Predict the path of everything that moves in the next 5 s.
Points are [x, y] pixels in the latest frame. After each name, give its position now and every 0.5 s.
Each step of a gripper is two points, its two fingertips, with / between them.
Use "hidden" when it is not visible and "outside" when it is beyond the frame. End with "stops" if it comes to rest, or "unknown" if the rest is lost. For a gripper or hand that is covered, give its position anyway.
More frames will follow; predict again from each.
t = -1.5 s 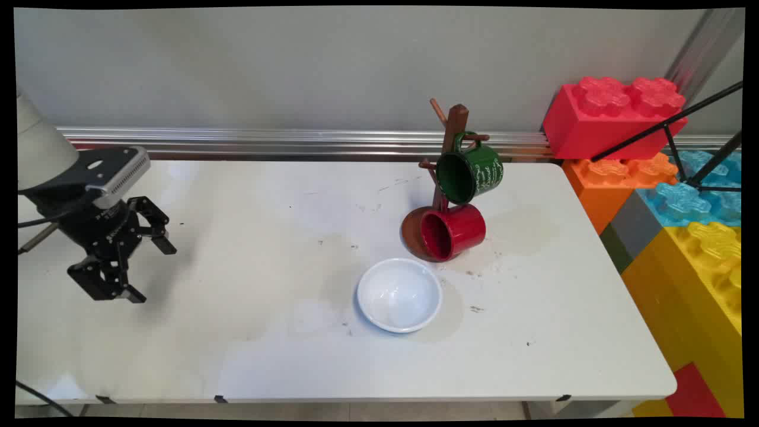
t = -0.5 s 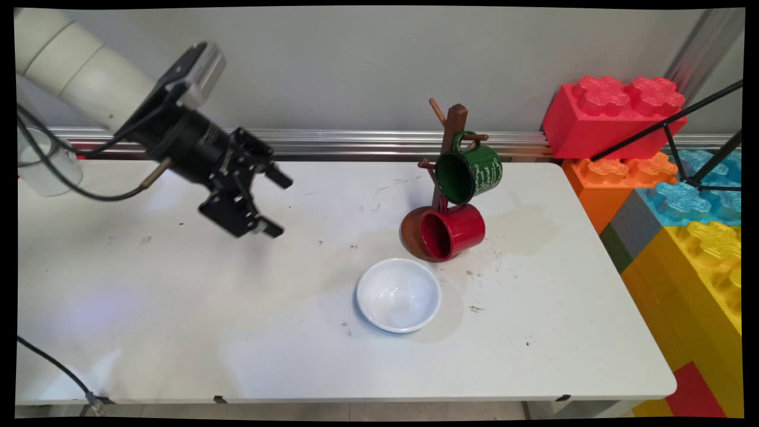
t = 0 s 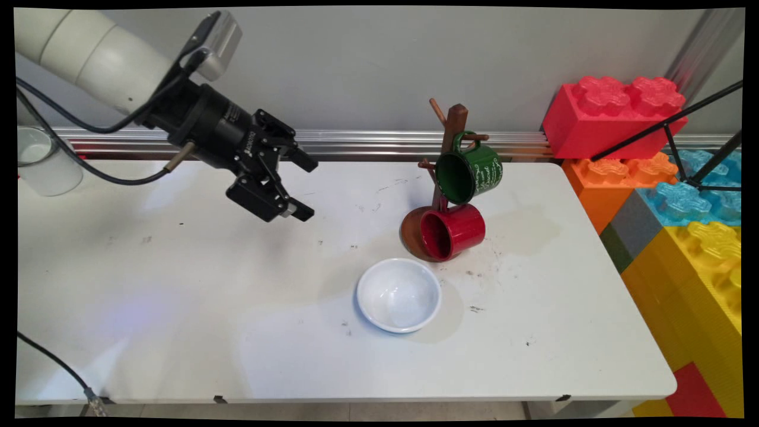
robot gripper: [311, 215]/[315, 167] [365, 212]/[360, 173] [418, 210]/[405, 180] [461, 211]/[442, 185] [471, 217]/[449, 192] [480, 223]/[455, 200] [489, 211]/[463, 191] [501, 199]/[471, 182] [512, 190]/[480, 176] [515, 187]/[483, 173] [495, 179]/[490, 177]

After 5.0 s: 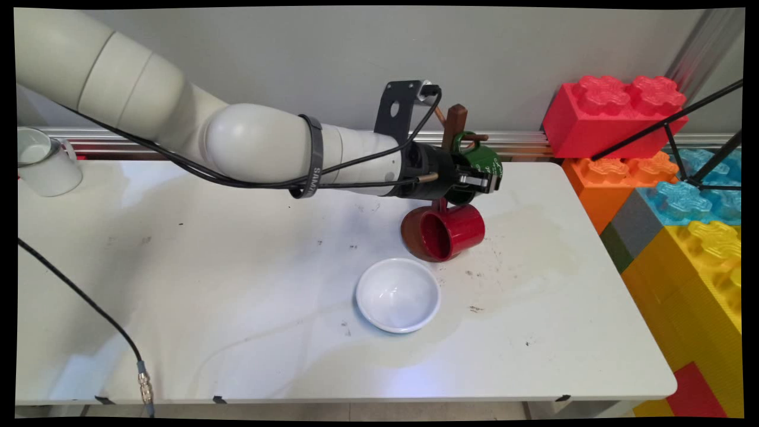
green mug: [471, 172] [471, 173] [472, 174] [496, 178] [519, 181] [503, 192] [485, 198] [472, 201] [470, 210] [475, 229] [481, 251]
robot gripper: [495, 179]/[490, 177] [492, 179]/[487, 176] [489, 178]/[484, 176] [516, 182]/[510, 180] [543, 186]/[536, 184] [524, 205]/[518, 201] [504, 216]/[499, 211] [489, 223]/[484, 218] [483, 235]/[479, 229] [484, 255]/[480, 249] [485, 277]/[482, 271]

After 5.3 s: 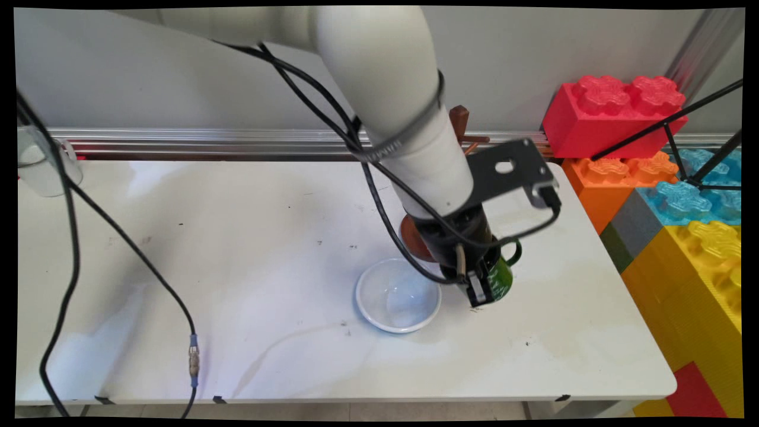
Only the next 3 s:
green mug: [480, 267] [477, 285] [476, 298] [478, 303] [480, 308] [481, 312] [483, 315]
robot gripper: [483, 292]/[480, 286] [478, 309]/[477, 303] [476, 321]/[475, 315] [477, 327]/[476, 321] [479, 331]/[478, 325] [478, 336]/[477, 330] [477, 349]/[472, 318]

